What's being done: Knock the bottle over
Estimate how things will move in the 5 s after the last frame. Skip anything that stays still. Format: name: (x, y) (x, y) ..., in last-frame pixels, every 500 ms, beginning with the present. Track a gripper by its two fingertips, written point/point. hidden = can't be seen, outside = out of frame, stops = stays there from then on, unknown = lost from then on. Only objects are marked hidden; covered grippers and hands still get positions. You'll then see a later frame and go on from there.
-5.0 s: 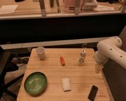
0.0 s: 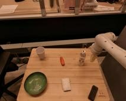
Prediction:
clear plastic bottle with white cap: (82, 58) (82, 58) (81, 58) (81, 58) (80, 58) (80, 58) (80, 58) (79, 58) (79, 58) stops
robot's right gripper: (92, 62)/(89, 50) (91, 62)/(88, 50) (90, 61)/(87, 49) (89, 61)/(85, 49) (88, 61)/(84, 50) (86, 60)/(83, 51) (84, 57)/(83, 53) (83, 55)/(82, 54) (81, 55)/(81, 54) (80, 55)/(80, 54) (79, 55)/(79, 54)

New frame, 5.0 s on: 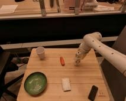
clear plastic bottle with white cap: (78, 59) (78, 59) (77, 59) (77, 60) (77, 60) (77, 61) (76, 61) (76, 62) (76, 62) (76, 62) (75, 63)
robot's right gripper: (79, 55)/(79, 54) (79, 55)/(79, 54) (79, 55)/(78, 54) (79, 56)/(78, 55) (79, 56)/(78, 55) (78, 57)/(78, 56) (78, 57)/(78, 56) (78, 58)/(77, 57) (78, 58)/(77, 58) (77, 59)/(76, 58) (78, 62)/(73, 56)

